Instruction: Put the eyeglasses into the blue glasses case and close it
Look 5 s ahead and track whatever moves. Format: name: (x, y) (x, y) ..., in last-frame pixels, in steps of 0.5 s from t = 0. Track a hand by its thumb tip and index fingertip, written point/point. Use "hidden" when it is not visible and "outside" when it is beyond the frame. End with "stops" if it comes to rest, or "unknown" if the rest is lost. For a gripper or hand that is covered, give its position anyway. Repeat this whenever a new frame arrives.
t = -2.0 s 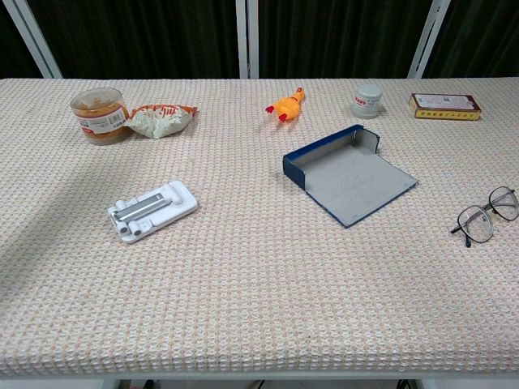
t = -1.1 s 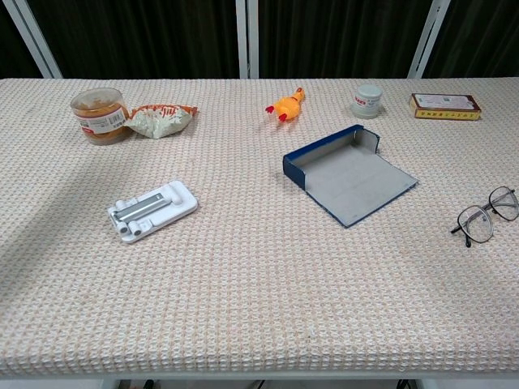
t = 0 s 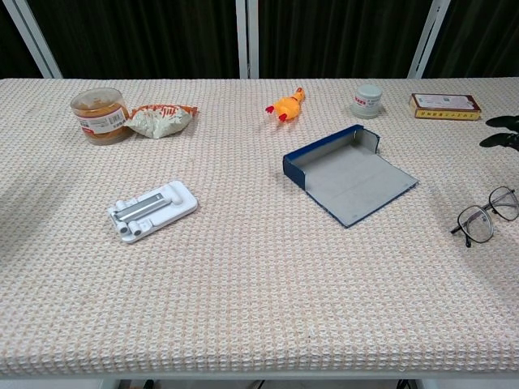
black-framed eyeglasses: (487, 216) (487, 216) (487, 216) (486, 216) (483, 217) (483, 217) (474, 207) (434, 163) (353, 151) (345, 162) (343, 165)
silver and black robot hand: (517, 203)/(481, 144) (502, 221)/(469, 180) (498, 219)/(476, 192) (494, 217)/(478, 197) (483, 213)/(475, 200) (483, 212)/(481, 203) (474, 201)/(475, 196) (435, 159)/(435, 154) (355, 148)/(355, 143) (346, 158)/(344, 152) (347, 157)/(332, 144)

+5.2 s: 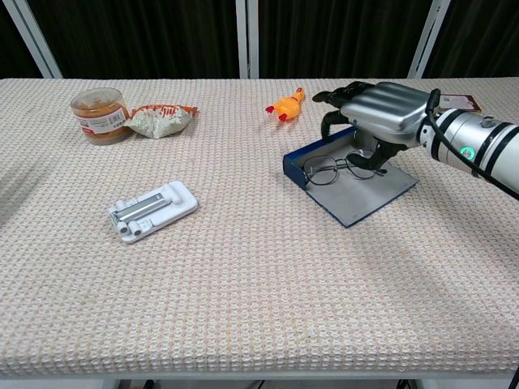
black-framed eyeglasses: (343, 167) (343, 167) (343, 167) (340, 164) (331, 159) (331, 159) (331, 159) (330, 158) (328, 156) (334, 161) (357, 173)
blue glasses case: (348, 173) (348, 173) (348, 173) (348, 173) (348, 173) (348, 173) (348, 172) (345, 170) (342, 166) (344, 168) (368, 176)
silver and black robot hand: (348, 157)/(327, 141) (372, 150)/(348, 156) (370, 157)/(349, 169) (362, 154)/(340, 164) (350, 147)/(327, 157) (394, 193)/(347, 141) (395, 211)/(340, 144) (380, 202)/(334, 149) (370, 192)/(348, 174) (372, 188)/(365, 181) (392, 183)/(388, 176)

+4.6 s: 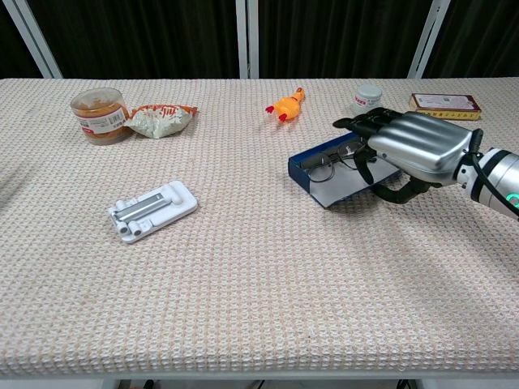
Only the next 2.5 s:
black-framed eyeglasses: (336, 162) (364, 177) (371, 182) hidden hidden hidden
blue glasses case: (345, 169) (376, 179) (376, 180) (366, 177) stops
silver and black robot hand: (373, 187)/(371, 182) (399, 182)/(395, 174) (389, 173)/(383, 163) (367, 167)/(343, 127) (379, 148)/(347, 78) outside

